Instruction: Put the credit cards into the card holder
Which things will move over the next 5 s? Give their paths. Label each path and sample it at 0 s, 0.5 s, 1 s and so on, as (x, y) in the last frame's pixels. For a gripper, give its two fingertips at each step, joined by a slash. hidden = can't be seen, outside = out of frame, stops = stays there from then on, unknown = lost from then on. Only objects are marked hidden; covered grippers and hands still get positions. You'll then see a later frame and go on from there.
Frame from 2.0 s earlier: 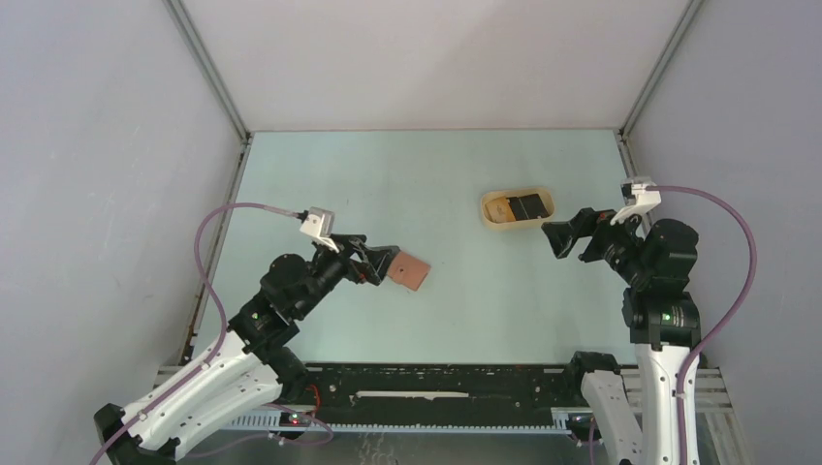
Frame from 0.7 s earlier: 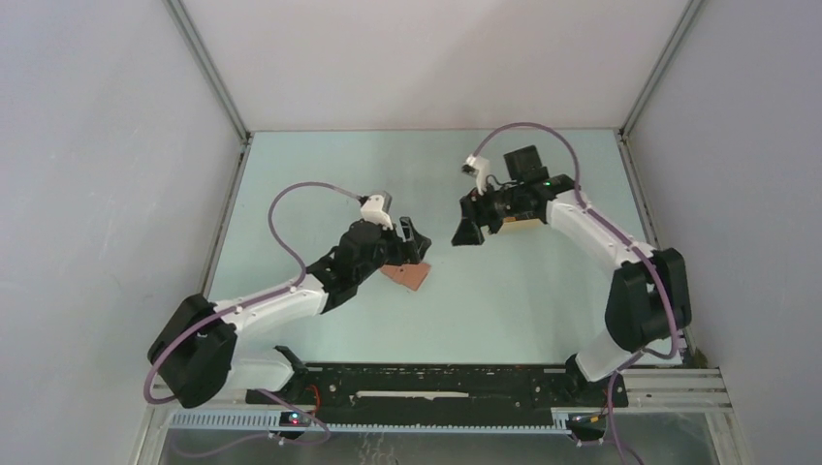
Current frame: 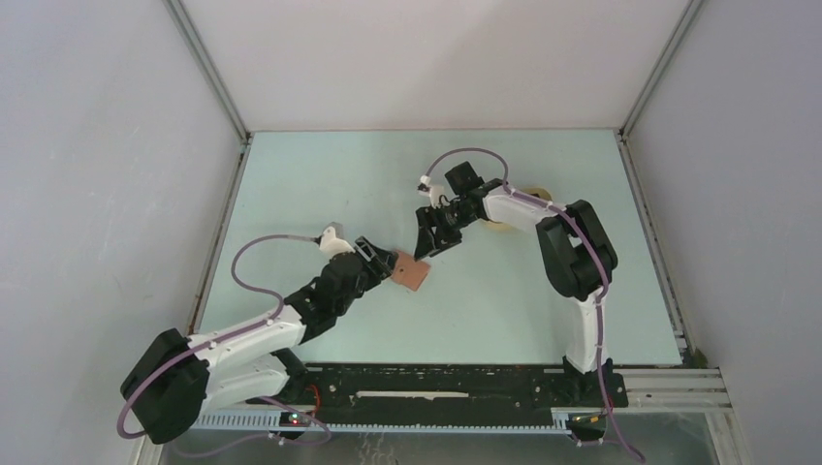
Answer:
brown leather card holder: (408, 271) (408, 271) (407, 271) (405, 272) (419, 252) (455, 222) (456, 224) (456, 225) stops
robot's left gripper: (379, 264)/(395, 254) (380, 275)/(397, 264) (385, 280)/(400, 270) (386, 279)/(402, 270) (400, 253)/(414, 250) (424, 238)/(438, 236) (437, 230)/(452, 226) (437, 230)/(454, 225) (447, 230)/(451, 229) (451, 231)/(451, 231) (435, 253)/(435, 253)
robot's right gripper: (416, 258)/(430, 254) (412, 268)/(426, 264) (412, 271)/(422, 268) (417, 274)/(418, 274) (435, 254)/(435, 253) (472, 228)/(472, 228) stops

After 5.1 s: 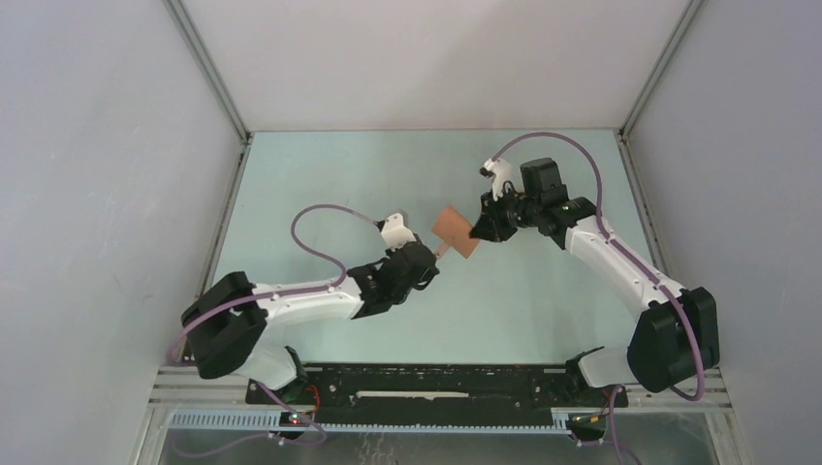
brown leather card holder: (457, 231) (452, 262) (452, 281) (453, 293) (454, 294) (460, 291) (460, 284) (456, 288) (459, 293) (472, 278) (478, 273)
robot's left gripper: (433, 256)/(433, 256) (404, 267)/(428, 282) (410, 279)/(430, 306) (430, 298)/(436, 308) (436, 297)/(437, 297) (449, 296)/(450, 294) (449, 289)/(450, 287) (447, 290)/(449, 282) (433, 304)/(438, 294) (428, 302)/(434, 297) (433, 256)/(446, 263)
robot's right gripper: (473, 232)/(474, 232) (469, 258)/(470, 258) (465, 289)/(464, 289) (465, 293)/(465, 292) (479, 300)/(474, 268) (476, 318)/(471, 283) (471, 297)/(469, 272) (469, 285)/(469, 285) (473, 277)/(473, 277) (494, 257)/(494, 257) (502, 256)/(505, 253)

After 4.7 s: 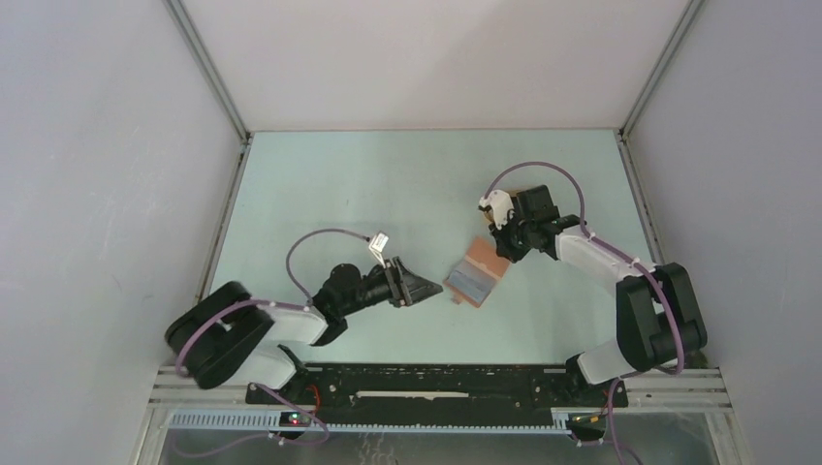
robot's left gripper: (432, 287)/(441, 287) (434, 243)/(448, 251) (438, 247)/(448, 254) (440, 255)/(447, 259) (448, 275)/(451, 276) (447, 288)/(458, 289) (442, 298)/(454, 299) (433, 301)/(451, 302) (444, 296)/(457, 296) (452, 298)/(452, 298) (452, 298)/(452, 298)
robot's right gripper: (498, 253)/(498, 253) (503, 257)/(507, 255) (502, 264)/(514, 255) (481, 260)/(491, 243) (467, 280)/(482, 259) (465, 291)/(481, 270) stops

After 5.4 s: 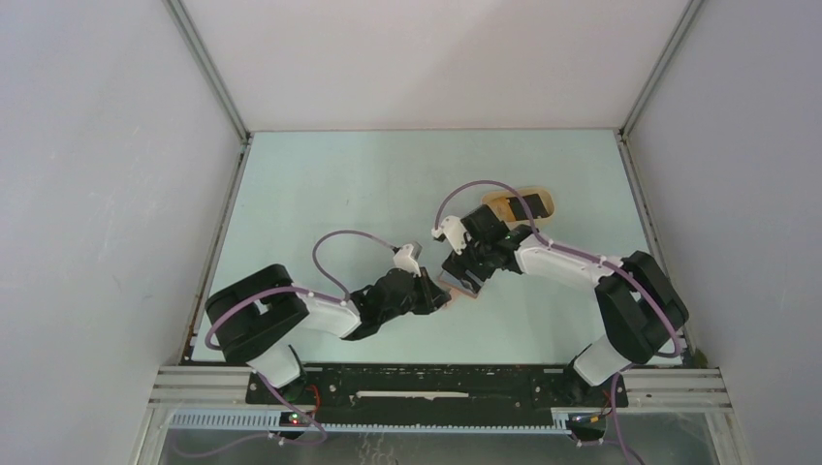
brown leather card holder: (467, 267) (463, 271) (460, 278) (457, 282) (456, 283) stops
robot's left gripper: (449, 296)/(449, 296) (451, 298)/(451, 298) (442, 305)/(442, 305) (438, 309)/(438, 309) (437, 309)/(437, 309) (438, 310)/(438, 310) (437, 310)/(437, 310) (437, 310)/(437, 310) (436, 315)/(436, 315) stops
robot's right gripper: (467, 283)/(482, 260) (474, 262)/(491, 240) (478, 264)/(493, 245) (459, 299)/(467, 279) (455, 308)/(464, 285) (457, 305)/(466, 282) (459, 296)/(470, 274) (464, 283)/(476, 264) (470, 275)/(484, 256) (474, 271)/(488, 254) (459, 293)/(469, 275)

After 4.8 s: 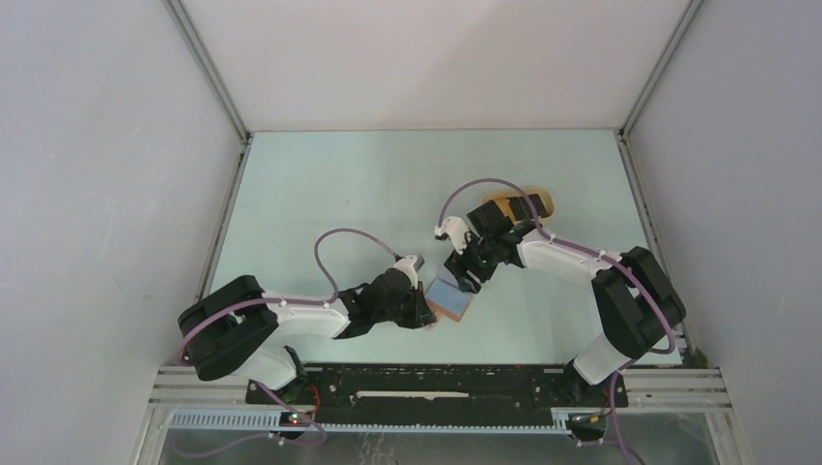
robot's left gripper: (435, 318)/(435, 318) (433, 313)/(437, 314) (430, 301)/(434, 302) (444, 292)/(446, 292) (447, 275)/(450, 275) (450, 265)/(454, 265) (432, 229)/(441, 231) (434, 168)/(463, 185) (450, 206)/(472, 218) (452, 209)/(474, 219) (452, 213)/(473, 222)
robot's right gripper: (462, 288)/(473, 270) (455, 304)/(460, 290) (461, 289)/(463, 284) (471, 270)/(477, 264) (476, 270)/(478, 269) (477, 279)/(483, 276) (501, 242)/(511, 233) (503, 187)/(523, 175) (501, 189)/(517, 189) (501, 201)/(513, 203) (499, 206)/(509, 208)

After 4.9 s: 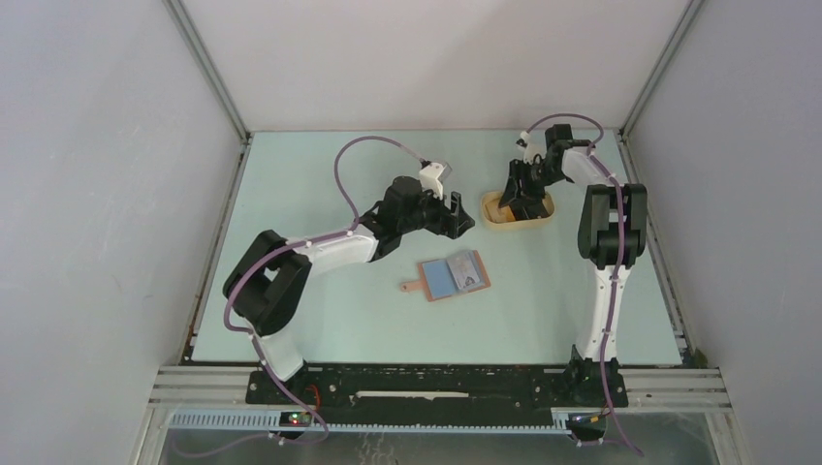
beige oval tray: (516, 208) (511, 209) (505, 211) (500, 212) (491, 214) stops
orange credit card: (501, 209) (495, 212) (486, 213) (482, 214) (476, 216) (474, 216) (474, 216) (473, 216) (475, 212) (479, 207) (483, 200)
black credit card: (528, 207) (522, 208) (514, 209) (509, 211) (500, 212) (500, 212) (500, 212) (496, 213) stops
robot's left gripper: (451, 213)/(473, 222) (452, 212)/(473, 221) (453, 213)/(473, 222) (453, 213)/(473, 222) (453, 213)/(473, 222) (452, 212)/(472, 220) (442, 213)/(465, 216) (451, 220)/(464, 221) (452, 223)/(462, 224) (450, 218)/(459, 219) (450, 198)/(466, 199)
robot's right gripper: (500, 206)/(510, 207) (494, 207)/(500, 209) (486, 207)/(489, 208) (483, 209)/(486, 210) (478, 212)/(478, 212) (477, 206)/(480, 206) (474, 214)/(482, 215) (468, 214)/(476, 215) (465, 213)/(470, 214) (471, 214)/(471, 214) (485, 197)/(485, 197)

